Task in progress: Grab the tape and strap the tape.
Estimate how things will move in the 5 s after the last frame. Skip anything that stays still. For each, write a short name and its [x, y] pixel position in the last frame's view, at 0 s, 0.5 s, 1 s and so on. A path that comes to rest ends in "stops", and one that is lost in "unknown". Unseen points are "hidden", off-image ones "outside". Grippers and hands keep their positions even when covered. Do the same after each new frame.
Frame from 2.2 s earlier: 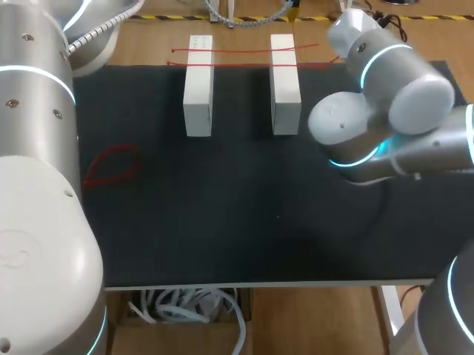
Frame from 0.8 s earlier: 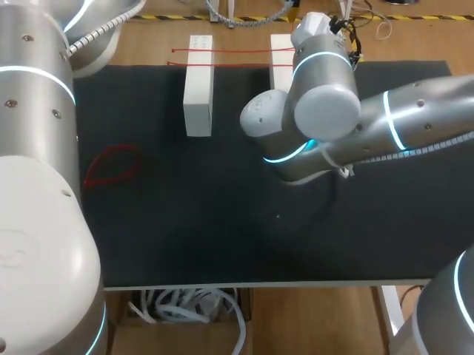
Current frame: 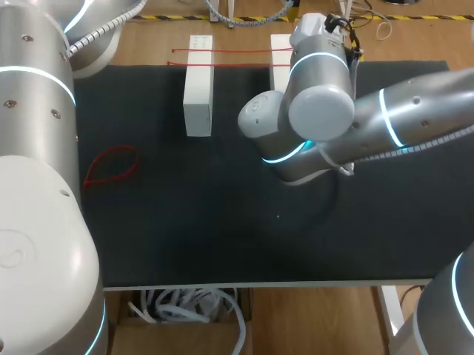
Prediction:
robot's right gripper: [330, 21] [328, 20] [326, 20] [328, 19] [326, 18] [327, 18] [326, 19] [325, 19] [321, 21] [317, 22] [314, 22]

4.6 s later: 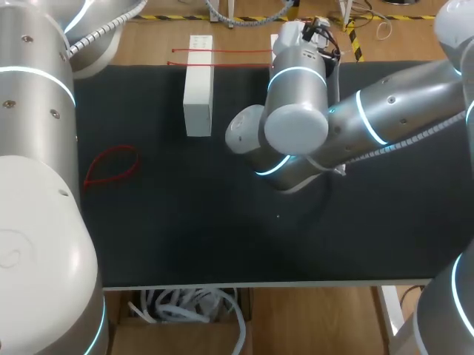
robot's right gripper: [317, 22] [313, 22] [311, 20] [312, 17] [321, 16] [320, 15] [320, 11] [319, 11] [316, 10] [313, 10] [316, 14]

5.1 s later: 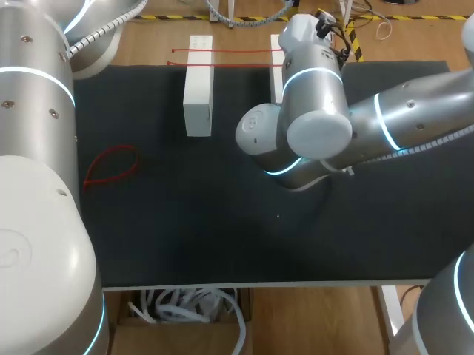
red zip tie: [304, 41] [306, 41] [308, 42] [311, 43] [313, 45] [314, 44] [315, 41] stops
robot's right gripper: [317, 14] [322, 15] [323, 17] [328, 22] [329, 26] [326, 23] [327, 13] [332, 8] [334, 7] [327, 8] [322, 10]

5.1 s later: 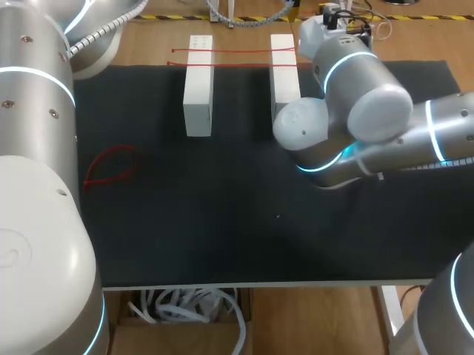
robot's right gripper: [321, 10] [318, 10] [314, 11] [309, 12] [308, 16] [310, 18] [313, 19] [321, 19] [323, 17] [324, 20] [325, 25]

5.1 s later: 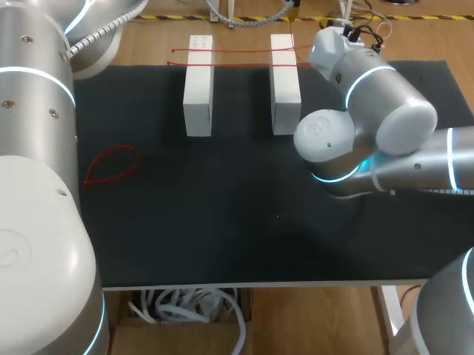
robot's right gripper: [324, 23] [328, 18] [324, 16] [323, 16] [325, 15] [321, 17] [324, 15] [323, 16] [325, 15] [320, 16] [319, 16]

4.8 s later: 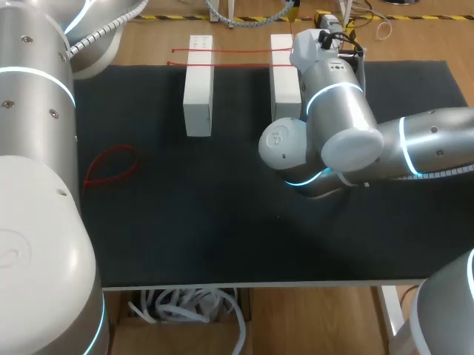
robot's right gripper: [320, 16] [317, 14] [314, 16] [309, 16] [308, 16] [306, 14] [304, 14] [305, 17] [304, 19] [306, 26] [333, 39]

